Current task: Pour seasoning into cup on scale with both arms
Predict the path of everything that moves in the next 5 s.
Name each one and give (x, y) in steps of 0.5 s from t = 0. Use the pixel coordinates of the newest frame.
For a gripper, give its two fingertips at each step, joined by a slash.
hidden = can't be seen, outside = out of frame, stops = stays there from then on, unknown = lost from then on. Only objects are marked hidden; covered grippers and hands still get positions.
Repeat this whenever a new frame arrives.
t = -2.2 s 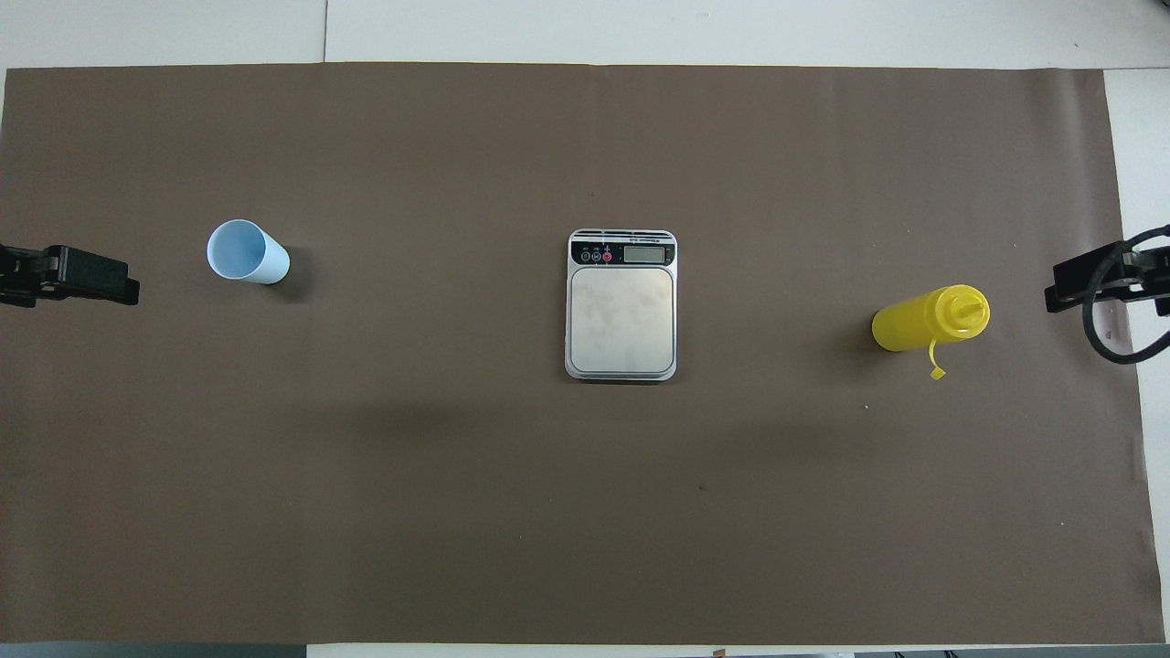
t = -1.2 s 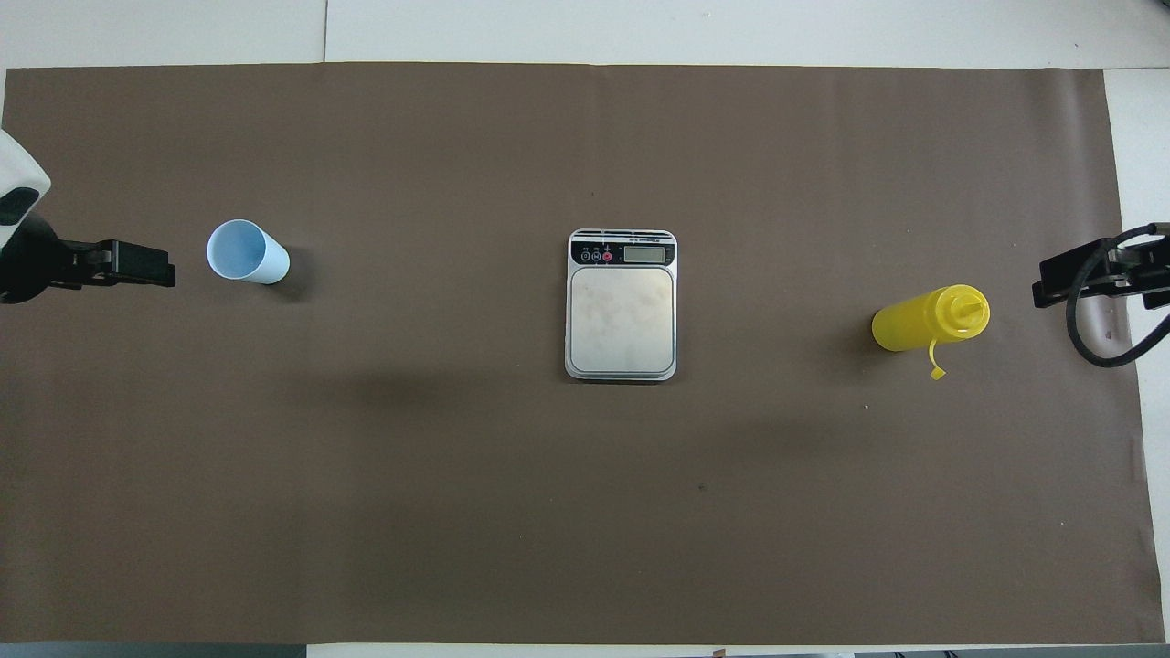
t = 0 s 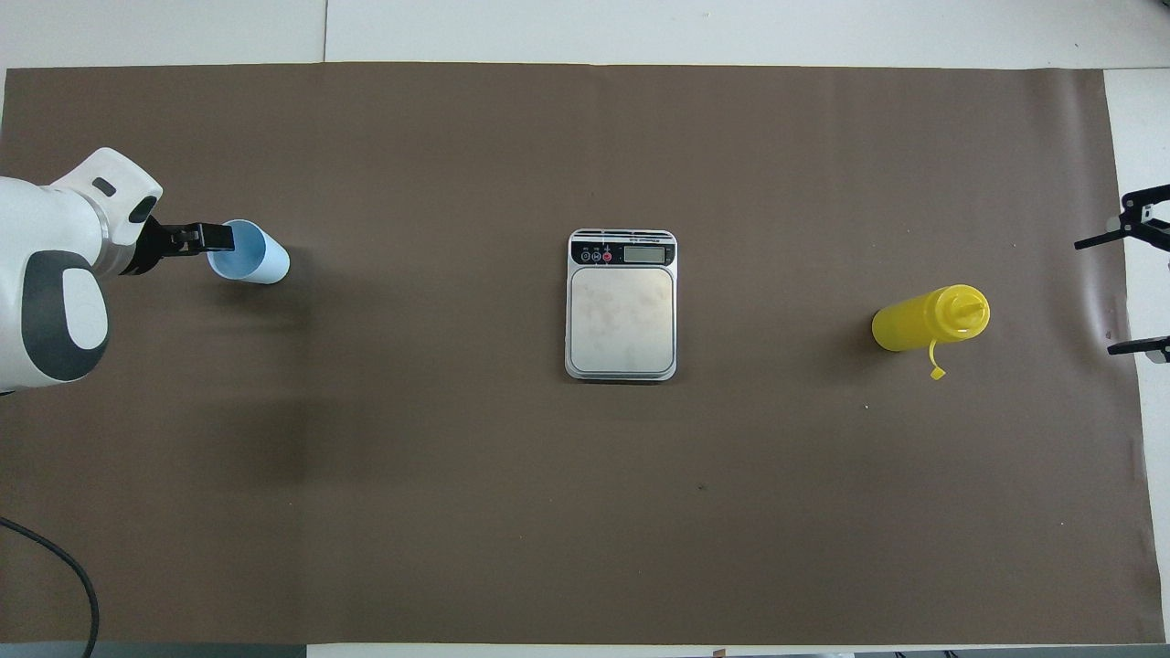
light blue cup: (249, 252) (249, 252) (258, 256) (408, 278) (546, 288) (609, 286) stops
yellow squeeze bottle: (931, 318) (931, 318) (931, 318) (931, 318) (931, 318) (931, 318) (930, 316) (929, 313) (924, 306) (859, 276) (752, 247)
robot's left gripper: (220, 238)/(153, 246) (234, 254)/(198, 258) (229, 256)/(227, 257) (385, 281)/(383, 282) (532, 291)/(529, 291) (587, 292)/(585, 293) (611, 288)/(576, 299) (608, 288)/(535, 310) (474, 278)/(397, 292) (323, 256)/(243, 263) (209, 271)/(125, 274)
robot's right gripper: (1118, 342)/(1086, 246) (1078, 335)/(1076, 250) (1028, 334)/(1026, 260) (1006, 359)/(999, 289) (964, 351)/(959, 284) (942, 345)/(935, 278) (928, 343)/(920, 276) (923, 342)/(916, 279) (914, 328)/(911, 285) (870, 287)/(867, 250) (760, 274)/(760, 235)

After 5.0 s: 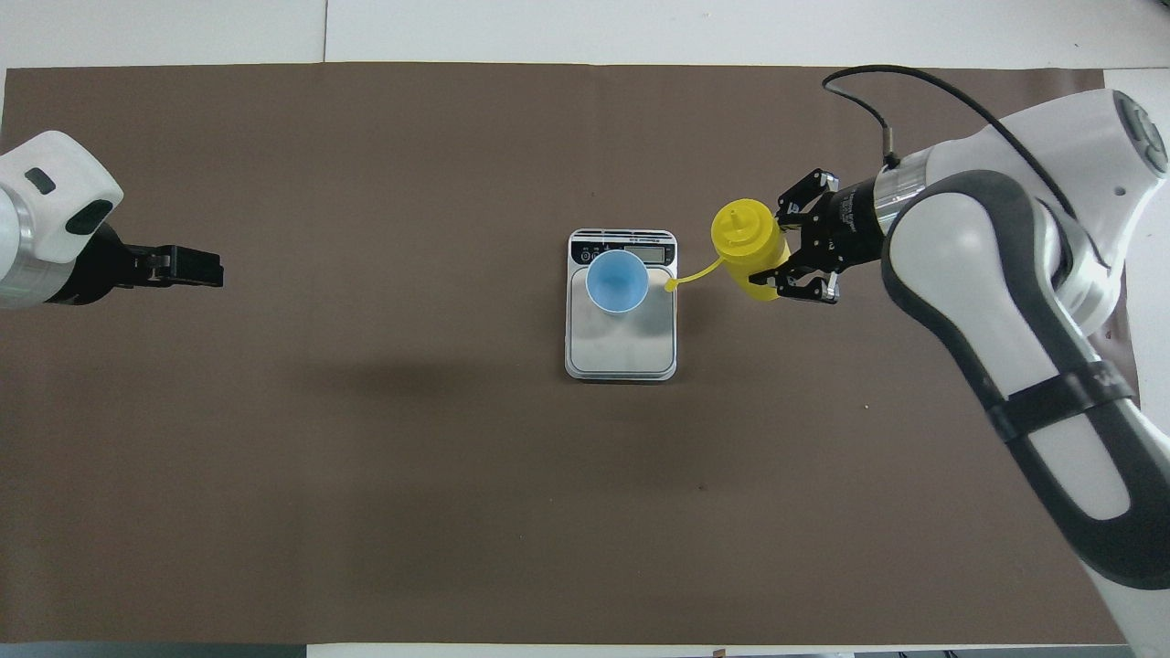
yellow squeeze bottle: (751, 247) (714, 272) (709, 267) (726, 262) (743, 258) (757, 250) (761, 236) (754, 238) (748, 241) (780, 240) (887, 247)
robot's left gripper: (209, 272)/(124, 274) (117, 269)/(21, 272) (100, 275)/(1, 278) (109, 286)/(12, 288) stops
robot's right gripper: (759, 274)/(759, 235) (729, 299)/(728, 260) (736, 292)/(733, 254) (717, 296)/(709, 259) (745, 287)/(732, 249) (778, 270)/(764, 232) (775, 250)/(760, 212) (769, 251)/(755, 214) (764, 252)/(751, 215) (777, 254)/(767, 215) (917, 262)/(902, 220)

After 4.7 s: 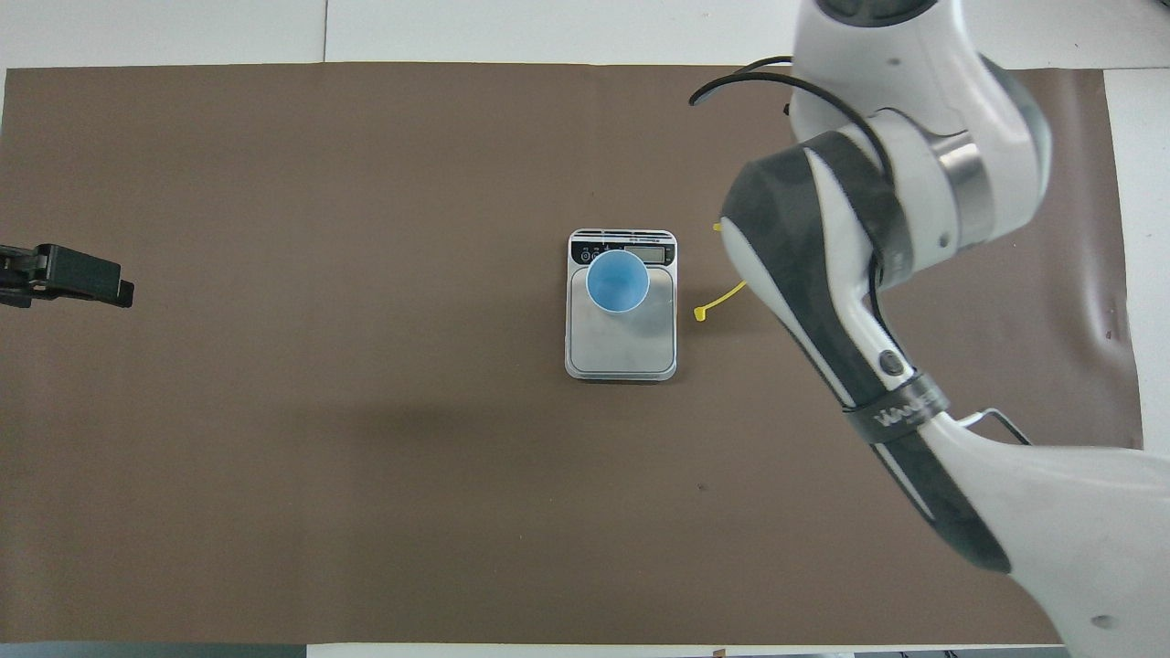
yellow squeeze bottle: (797, 238) (932, 251) (993, 278) (982, 309) (969, 325) (960, 330) stops
robot's right gripper: (825, 248)/(814, 208) (964, 270)/(950, 227) (977, 307)/(976, 264) (971, 332)/(975, 293) (952, 342)/(956, 305) (942, 349)/(946, 313) (942, 347)/(946, 312) (952, 362)/(960, 296) (978, 373)/(988, 306) (1033, 366)/(1036, 293) (1069, 329)/(1059, 241)

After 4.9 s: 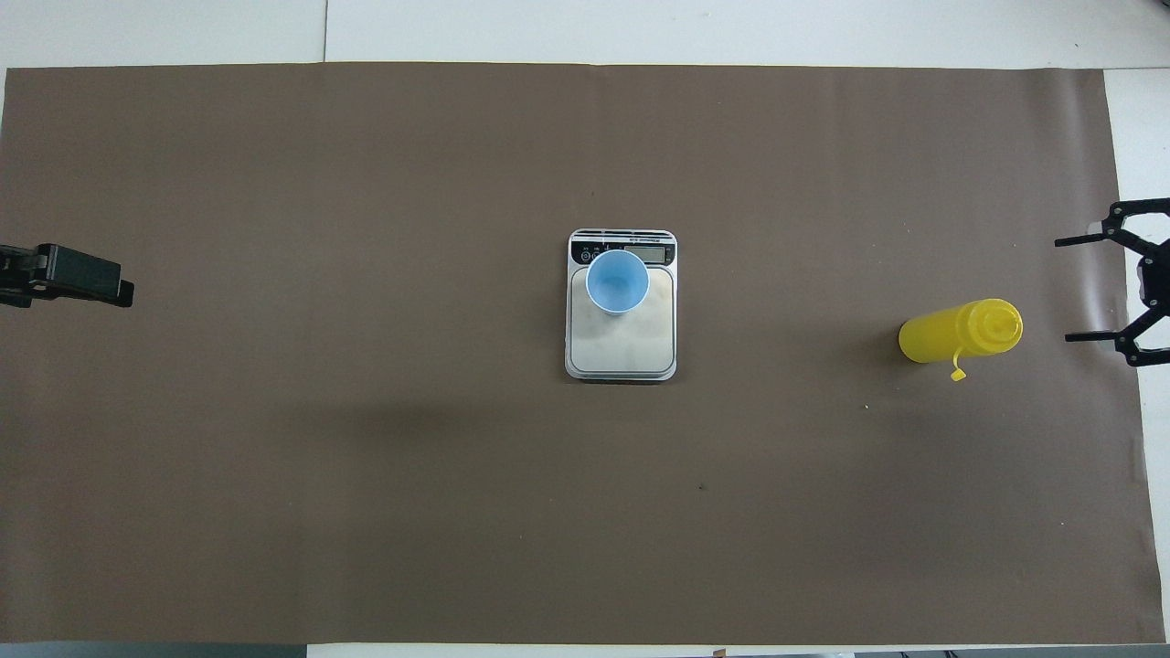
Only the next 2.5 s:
robot's right gripper: (1068, 331)/(1059, 245) (1072, 323)/(1059, 230) (1072, 316)/(1022, 239) (1107, 312)/(1011, 277) (1144, 305)/(1043, 283) (1133, 309)/(1031, 289)

